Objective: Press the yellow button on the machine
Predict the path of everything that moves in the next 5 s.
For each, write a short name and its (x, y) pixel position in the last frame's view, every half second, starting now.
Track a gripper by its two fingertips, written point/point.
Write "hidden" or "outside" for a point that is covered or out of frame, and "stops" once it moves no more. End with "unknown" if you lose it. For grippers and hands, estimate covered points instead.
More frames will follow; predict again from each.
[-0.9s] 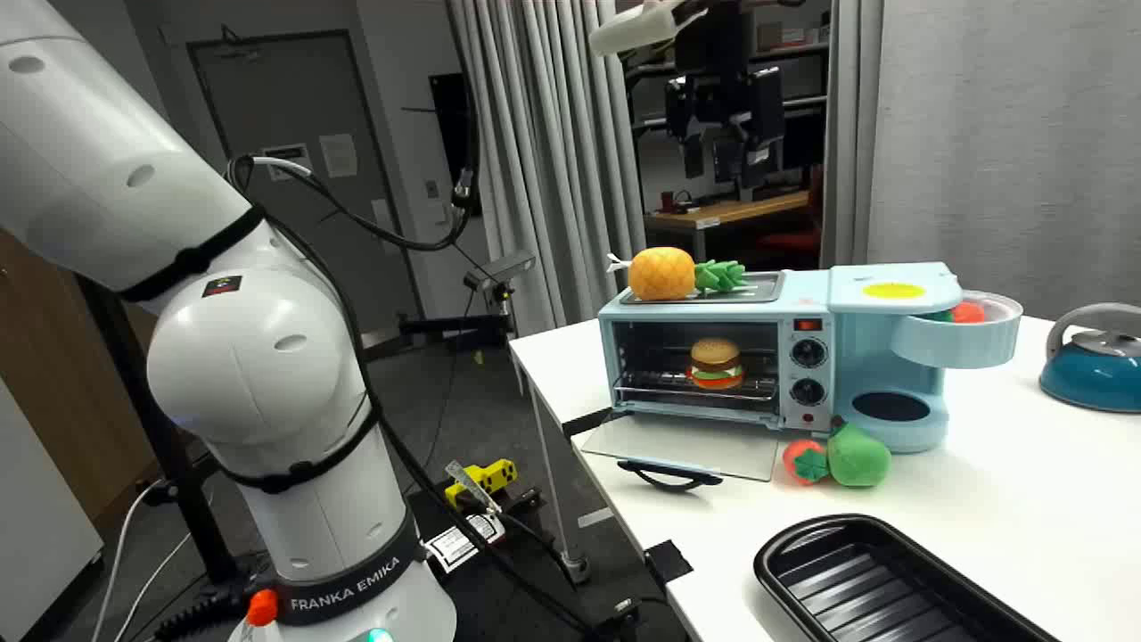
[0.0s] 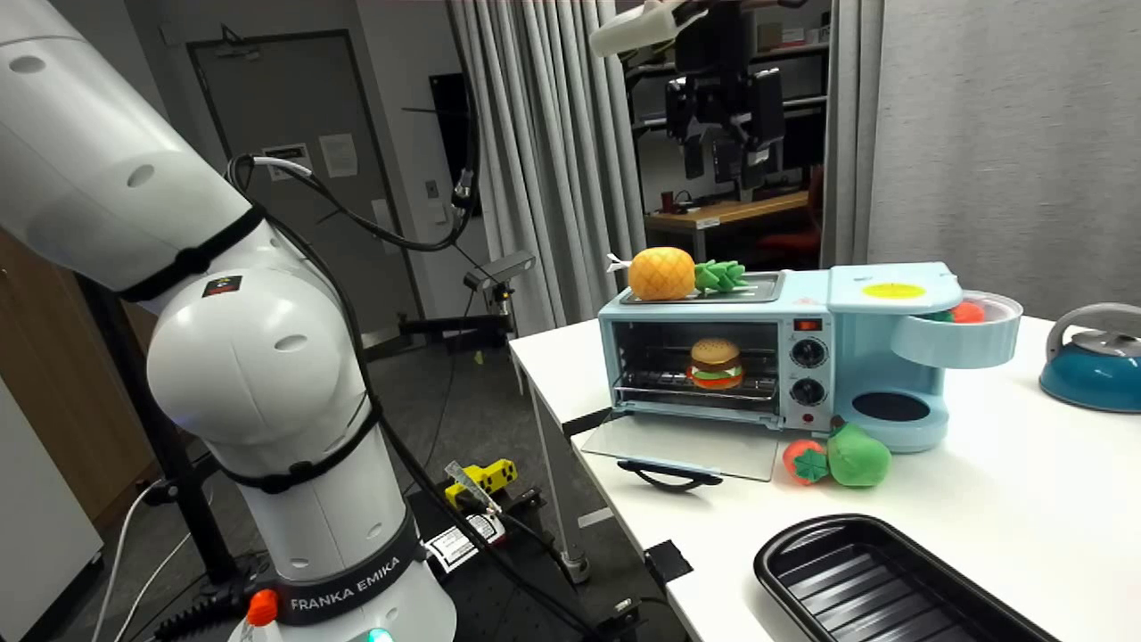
gripper: (752, 187)/(699, 178) (752, 187)/(699, 178) (752, 187)/(699, 178) (749, 189)/(697, 180) (778, 219)/(725, 208) (836, 218)/(777, 211) (879, 199)/(817, 197) (881, 198)/(819, 196) (875, 202)/(814, 200) (862, 217)/(813, 214) (855, 237)/(840, 235)

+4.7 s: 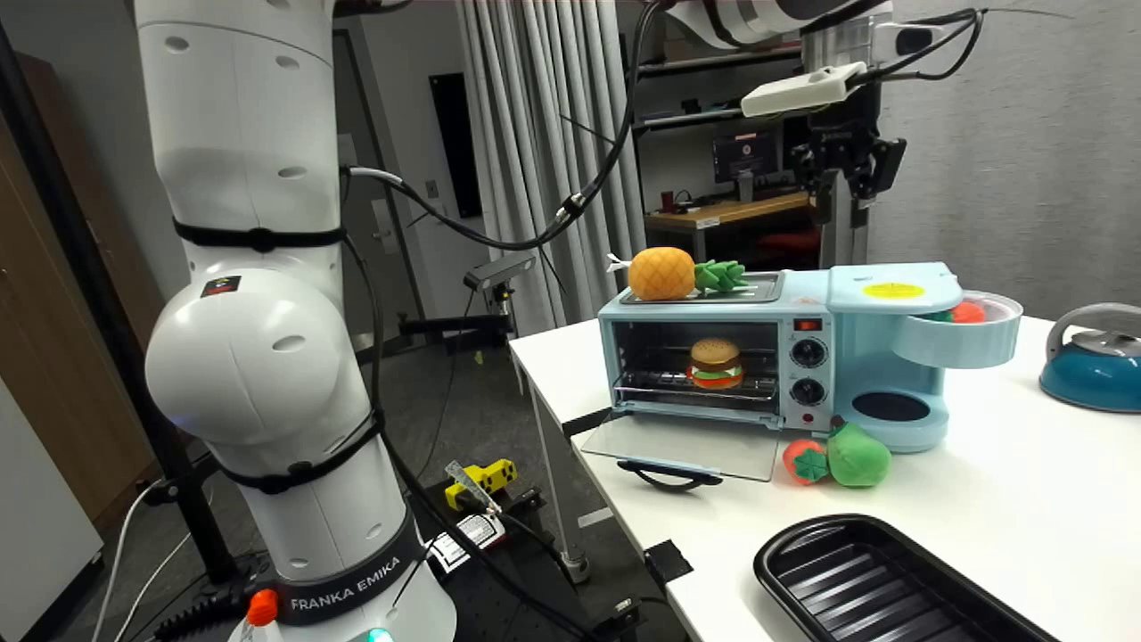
gripper: (859, 226)/(825, 223) (850, 247)/(849, 247) (860, 262)/(859, 262) (871, 269)/(871, 268) (864, 274)/(864, 274) (863, 275)/(862, 275) (863, 278)/(863, 278) (864, 279)/(863, 278) (864, 278)/(864, 278) (882, 267)/(882, 267) (874, 214)/(874, 214)

